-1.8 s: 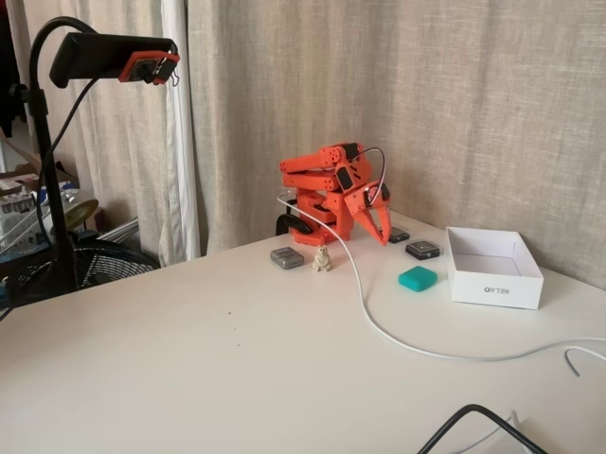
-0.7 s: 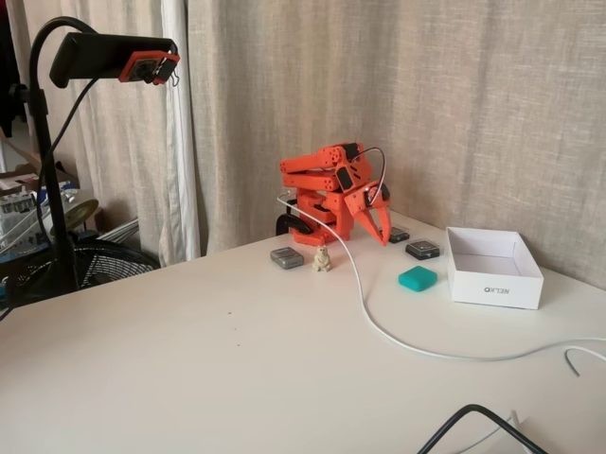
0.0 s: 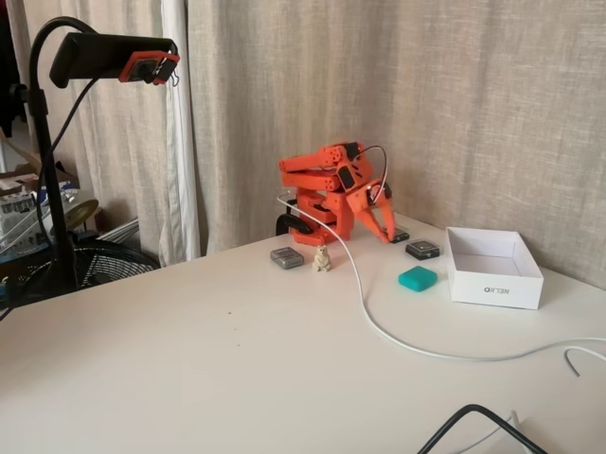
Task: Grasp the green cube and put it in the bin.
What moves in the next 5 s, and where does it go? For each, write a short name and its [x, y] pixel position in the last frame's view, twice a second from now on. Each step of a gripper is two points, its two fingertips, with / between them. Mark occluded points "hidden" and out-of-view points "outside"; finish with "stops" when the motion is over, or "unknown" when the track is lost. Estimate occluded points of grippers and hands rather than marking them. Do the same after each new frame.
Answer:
teal square block: [418, 278] [418, 278] [418, 278] [418, 278] [418, 278] [416, 278] [413, 277] [411, 277] [406, 276] [436, 252] [489, 202]
gripper: [387, 244]/[389, 244] [442, 158]/[461, 141] [435, 152]/[471, 131] [402, 234]/[439, 240] [391, 261]/[425, 275] [390, 271]/[425, 287] [391, 274]/[427, 290] [395, 276]/[418, 286] [393, 274]/[413, 283] [425, 264]/[449, 264] [483, 215]/[505, 202]

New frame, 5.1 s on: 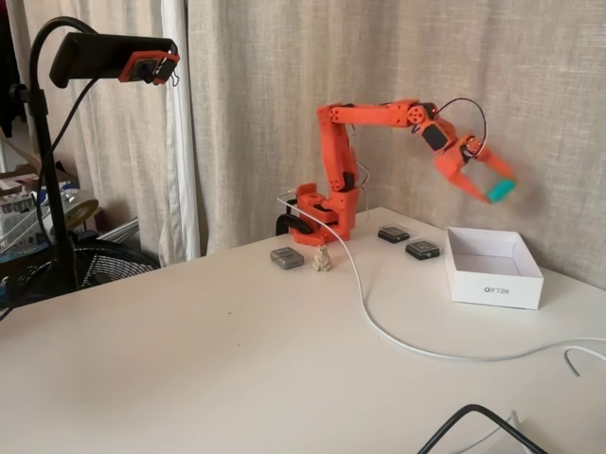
teal square block: [500, 191] [489, 214] [478, 237] [487, 268] [492, 277] stops
gripper: [491, 204]/[512, 190] [480, 221]/[502, 210] [465, 248]/[489, 242] [467, 252]/[504, 241] [479, 237]/[522, 214] [468, 169]/[496, 130] [426, 170]/[448, 122] [404, 217]/[433, 183] [396, 234]/[401, 229] [388, 243]/[388, 243] [388, 243]/[388, 243]

